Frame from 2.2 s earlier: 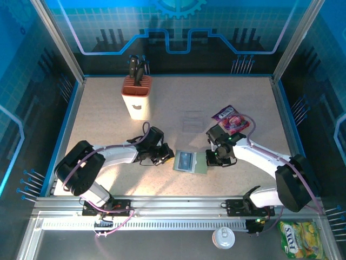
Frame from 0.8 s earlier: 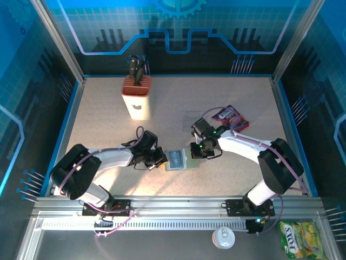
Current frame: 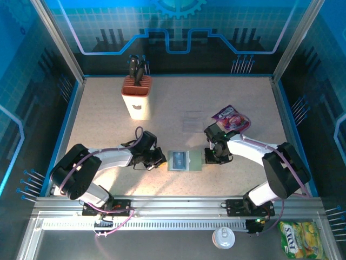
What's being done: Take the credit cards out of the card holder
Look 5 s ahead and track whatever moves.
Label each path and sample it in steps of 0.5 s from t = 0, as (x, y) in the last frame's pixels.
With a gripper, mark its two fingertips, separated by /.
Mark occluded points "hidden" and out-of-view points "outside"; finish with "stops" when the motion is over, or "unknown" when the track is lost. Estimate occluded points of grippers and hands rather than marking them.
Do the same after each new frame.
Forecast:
robot's left gripper: (165, 163)/(165, 162) (165, 162)/(165, 162) (166, 159)/(167, 158) (172, 159)/(173, 158) (175, 160)/(176, 160) (175, 161)/(175, 161) (175, 161)/(175, 161) (175, 161)/(175, 161) (174, 161)/(175, 161) (174, 161)/(175, 161) (179, 159)/(179, 158)
robot's right gripper: (211, 161)/(211, 161) (210, 162)/(216, 162) (208, 154)/(215, 154) (189, 156)/(196, 155) (181, 160)/(188, 160) (179, 159)/(186, 160) (179, 160)/(186, 161) (179, 160)/(185, 161) (181, 161)/(187, 161) (183, 159)/(189, 160) (184, 158)/(190, 159)

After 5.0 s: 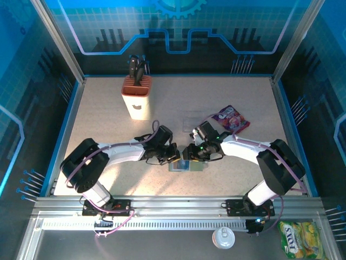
blue credit card: (183, 161) (183, 161) (184, 161) (185, 160) (187, 159) (188, 158) (190, 158) (190, 158) (190, 159) (189, 158) (189, 156)
robot's right gripper: (184, 158)/(190, 159) (185, 159)/(191, 160) (184, 160)/(190, 162) (185, 159)/(188, 160) (187, 159)/(188, 159) (190, 157)/(191, 157) (192, 156)/(193, 157) (193, 157)/(193, 157) (191, 159)/(192, 159) stops

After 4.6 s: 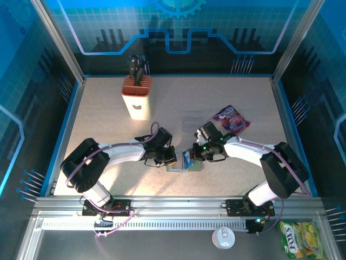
blue credit card: (189, 158) (189, 155) (191, 140) (193, 123) (194, 116) (192, 124) (187, 130) stops
clear plastic card stand: (193, 121) (193, 121) (193, 121) (193, 121) (193, 121) (192, 122) (187, 126) stops
robot's left gripper: (175, 162)/(175, 162) (173, 162)/(174, 162) (173, 157)/(175, 156) (170, 154)/(172, 153) (166, 151)/(168, 150) (166, 152)/(167, 151) (165, 153)/(166, 152) (166, 152)/(167, 152) (166, 152)/(167, 152) (166, 153)/(167, 152) (166, 159)/(167, 158)
robot's right gripper: (190, 158)/(191, 158) (190, 156)/(190, 156) (189, 139)/(189, 138) (195, 121)/(195, 121) (195, 116)/(195, 115) (192, 123)/(192, 123) (184, 128)/(184, 128) (186, 133)/(186, 131) (188, 127)/(189, 123) (188, 135)/(190, 132) (182, 144)/(185, 142)

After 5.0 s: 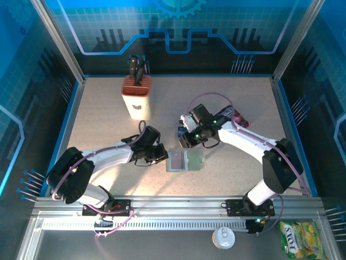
robot's left gripper: (166, 158)/(167, 158) (166, 164)/(168, 163) (167, 164)/(168, 163) (167, 165)/(168, 164) stops
robot's right gripper: (182, 144)/(185, 142) (179, 152)/(183, 151) (179, 155)/(183, 154) (178, 156)/(183, 156) (177, 156)/(182, 156) (176, 158)/(181, 157) (174, 159)/(179, 159) (174, 160)/(179, 160) (174, 160)/(180, 161) (175, 161)/(180, 161) (177, 161)/(183, 161)

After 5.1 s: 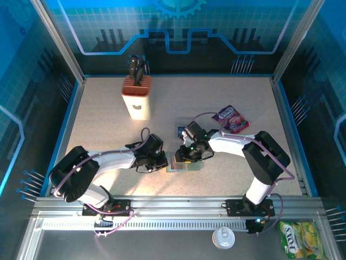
robot's left gripper: (166, 166)/(166, 166) (166, 164)/(167, 163) (170, 161)/(172, 160) (172, 161)/(175, 160) (174, 161)/(176, 160) (176, 161)/(177, 160) (178, 157)/(179, 157) (183, 156)/(184, 156) (190, 156)/(192, 155) (191, 157)/(195, 155) (192, 156)/(196, 154)
robot's right gripper: (177, 161)/(183, 161) (178, 161)/(184, 162) (180, 162)/(186, 162) (180, 161)/(185, 162) (180, 161)/(185, 162) (180, 160)/(185, 161) (182, 158)/(187, 159) (188, 153)/(193, 154) (196, 154)/(201, 155) stops

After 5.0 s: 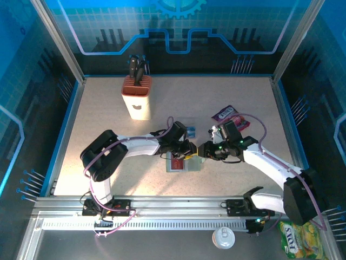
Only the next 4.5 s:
robot's left gripper: (192, 156)/(196, 154) (186, 158)/(190, 155) (170, 159)/(174, 157) (168, 161)/(170, 159) (170, 160)/(171, 160) stops
robot's right gripper: (198, 154)/(203, 155) (194, 156)/(200, 157) (177, 156)/(183, 157) (175, 156)/(181, 157) (176, 156)/(181, 157) (177, 159)/(183, 159) (177, 159)/(182, 160) (177, 160)/(182, 161) (178, 161)/(184, 161) (180, 160)/(186, 161)

